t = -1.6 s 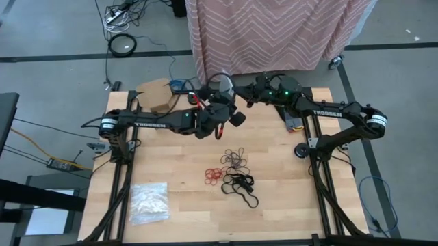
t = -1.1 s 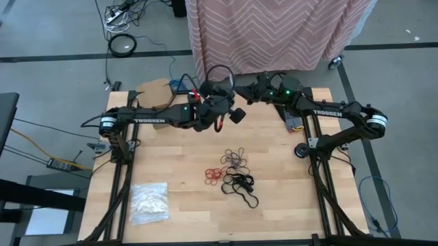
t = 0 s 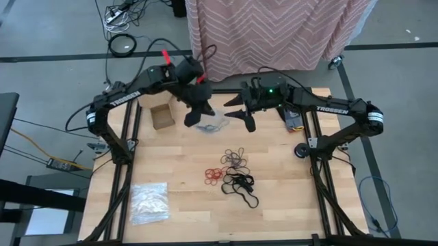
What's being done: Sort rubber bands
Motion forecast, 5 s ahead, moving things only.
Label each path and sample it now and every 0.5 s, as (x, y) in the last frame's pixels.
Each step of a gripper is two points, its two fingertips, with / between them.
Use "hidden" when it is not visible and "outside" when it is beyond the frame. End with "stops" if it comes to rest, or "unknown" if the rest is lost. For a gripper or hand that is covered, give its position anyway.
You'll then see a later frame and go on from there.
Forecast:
clear zip bag with blue rubber bands: (211, 122) (216, 124) (219, 126) (219, 126) (219, 126) (215, 125) (213, 122) (214, 122) (214, 122) (213, 115) (206, 109)
robot's left gripper: (214, 115)/(214, 115) (215, 118)/(215, 118) (220, 119)/(220, 119) (221, 119)/(221, 119) (221, 118)/(221, 118) (220, 115)/(220, 115) (219, 109)/(219, 109) (216, 112)/(214, 117) (221, 109)/(220, 114) (221, 102)/(221, 102) (213, 96)/(213, 96)
robot's right gripper: (224, 115)/(224, 107) (221, 116)/(220, 110) (221, 117)/(220, 111) (221, 116)/(221, 115) (221, 115)/(221, 112) (222, 114)/(222, 113) (221, 115)/(221, 114) (222, 117)/(222, 117) (222, 117)/(222, 117) (216, 124)/(216, 124) (219, 113)/(219, 113)

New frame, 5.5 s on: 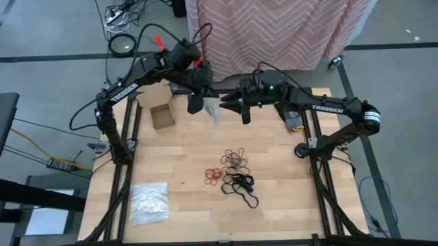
clear zip bag with blue rubber bands: (211, 109) (214, 109) (214, 99) (215, 89) (231, 88) (248, 97) (265, 106) (275, 111) hidden hidden (276, 112)
robot's left gripper: (219, 96)/(219, 96) (221, 96)/(221, 96) (222, 89)/(222, 89) (220, 73)/(220, 73) (211, 80)/(212, 86) (206, 91)/(207, 98) (205, 100)/(206, 106) (211, 100)/(214, 106) (224, 107)/(226, 115) (206, 125)/(207, 132) (183, 169)/(184, 175)
robot's right gripper: (220, 105)/(220, 100) (220, 103)/(220, 103) (221, 105)/(221, 105) (222, 107)/(222, 107) (229, 99)/(229, 99) (262, 109)/(262, 109) (284, 119)/(284, 119) (281, 110)/(285, 110) (256, 112)/(258, 111) (240, 136)/(241, 134) (239, 180)/(239, 177)

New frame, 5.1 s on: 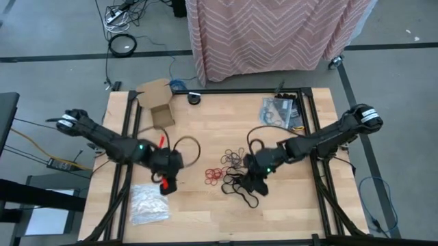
empty clear zip bag: (149, 203) (149, 203) (150, 206) (164, 218) (172, 225) (172, 225) (172, 225) (172, 226) (172, 226) (173, 226) (175, 226)
robot's left gripper: (175, 173)/(177, 180) (167, 182)/(169, 188) (167, 187)/(170, 189) (174, 196)/(175, 196) (186, 182)/(186, 182) (178, 195)/(179, 200) (175, 197)/(178, 204) (177, 205)/(177, 205) (179, 199)/(181, 202) (182, 199)/(184, 203) (180, 202)/(182, 205)
robot's right gripper: (242, 187)/(241, 184) (247, 196)/(247, 192) (247, 195)/(246, 191) (246, 194)/(246, 190) (239, 177)/(238, 174) (240, 177)/(239, 173) (240, 176)/(239, 173) (240, 176)/(239, 173) (241, 175)/(240, 172) (239, 172)/(239, 169) (239, 171)/(239, 168)

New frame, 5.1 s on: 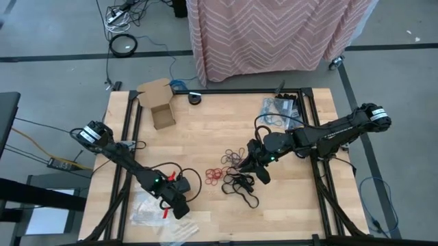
empty clear zip bag: (176, 226) (181, 216) (210, 165) (216, 151) (219, 144) (221, 143) (223, 143) (223, 143) (226, 142) (227, 117) (238, 87)
robot's left gripper: (180, 203)/(180, 203) (187, 189)/(187, 189) (212, 156)/(212, 157) (223, 140)/(223, 140) (224, 132)/(224, 132) (223, 130)/(223, 130) (226, 134)/(226, 134) (226, 136)/(226, 136) (229, 130)/(229, 130) (223, 92)/(224, 101) (206, 72)/(209, 82)
robot's right gripper: (239, 172)/(239, 168) (238, 169)/(237, 165) (237, 162)/(235, 158) (228, 138)/(227, 131) (222, 139)/(222, 136) (226, 136)/(225, 131) (226, 136)/(226, 129) (229, 140)/(227, 134) (225, 135)/(225, 135) (228, 106)/(228, 106) (258, 73)/(258, 73)

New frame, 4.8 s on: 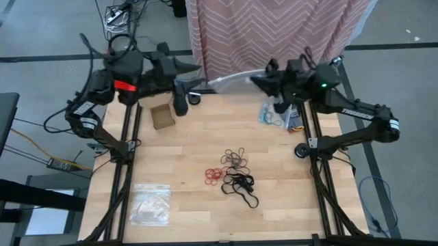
empty clear zip bag: (237, 87) (239, 87) (240, 92) (231, 112) (223, 133) (221, 141) (223, 141) (224, 141) (213, 133) (209, 130) (211, 136)
robot's left gripper: (203, 68)/(207, 79) (223, 79)/(225, 88) (220, 83)/(220, 84) (203, 104)/(203, 104) (202, 125)/(202, 125) (212, 131)/(212, 131) (217, 135)/(217, 135) (216, 135)/(216, 135) (201, 118)/(201, 118) (193, 115)/(193, 115) (204, 132)/(204, 132)
robot's right gripper: (251, 77)/(251, 77) (257, 75)/(257, 75) (252, 81)/(252, 81) (245, 113)/(244, 106) (228, 131)/(226, 123) (218, 137)/(217, 130) (218, 136)/(218, 131) (219, 134)/(219, 133) (219, 133)/(219, 132) (219, 132)/(219, 131) (215, 136)/(215, 135)

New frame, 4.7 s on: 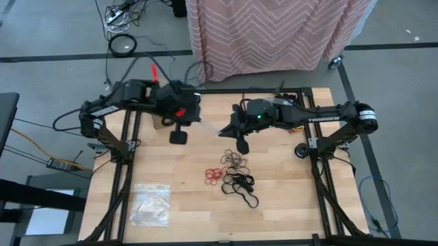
empty clear zip bag: (209, 131) (213, 139) (216, 139) (218, 141) (217, 137) (215, 130) (215, 129) (220, 138) (226, 142) (225, 141) (220, 139)
robot's left gripper: (200, 121)/(200, 121) (210, 133)/(210, 133) (219, 136)/(219, 136) (213, 136)/(213, 139) (210, 129)/(209, 135) (210, 119)/(209, 126) (198, 115)/(198, 125) (208, 136)/(207, 144) (218, 135)/(218, 135) (209, 132)/(209, 133) (198, 121)/(198, 126)
robot's right gripper: (219, 134)/(219, 134) (215, 136)/(214, 135) (216, 136)/(216, 135) (220, 138)/(220, 138) (223, 136)/(223, 135) (222, 130)/(222, 129) (228, 128)/(228, 127) (241, 136)/(241, 136) (232, 134)/(232, 133) stops

